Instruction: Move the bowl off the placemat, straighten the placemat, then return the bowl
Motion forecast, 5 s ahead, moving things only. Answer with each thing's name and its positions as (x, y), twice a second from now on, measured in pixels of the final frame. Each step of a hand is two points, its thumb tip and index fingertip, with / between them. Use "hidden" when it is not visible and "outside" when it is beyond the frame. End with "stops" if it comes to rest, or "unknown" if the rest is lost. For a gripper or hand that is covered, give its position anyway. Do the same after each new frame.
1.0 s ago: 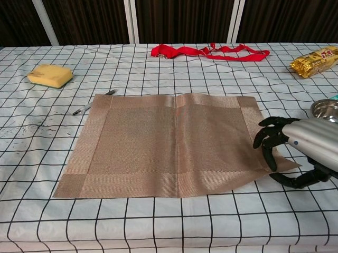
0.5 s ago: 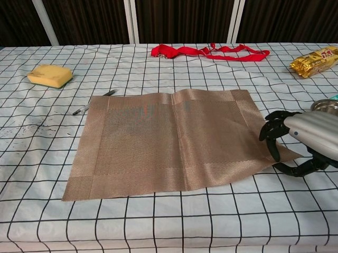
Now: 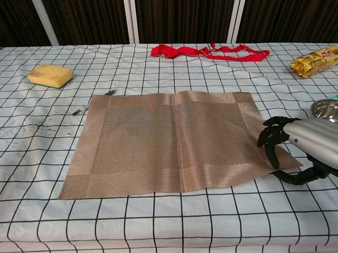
stainless steel bowl: (335, 119) (335, 119) (335, 119) (335, 119) (336, 119) (337, 117) (336, 111) (329, 109) (318, 110) (298, 103) (251, 100)
right robot hand: (272, 172)/(277, 168) (284, 184)/(266, 145) (298, 176)/(269, 117) (318, 143)/(305, 112) (334, 132)/(329, 116) outside outside outside (332, 104)/(326, 97) (318, 95)/(312, 89) (271, 90)/(265, 84)

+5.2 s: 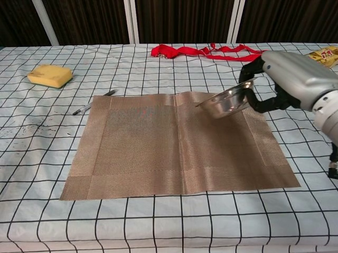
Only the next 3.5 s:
stainless steel bowl: (227, 101) (186, 117) (170, 113) (175, 115) (175, 125) (169, 128) stops
right robot hand: (246, 91)/(240, 85) (199, 92)/(191, 95) (185, 90)/(176, 93) (192, 93)/(183, 97) (209, 125)/(200, 104) (249, 146)/(238, 95) (298, 140)/(280, 84) outside

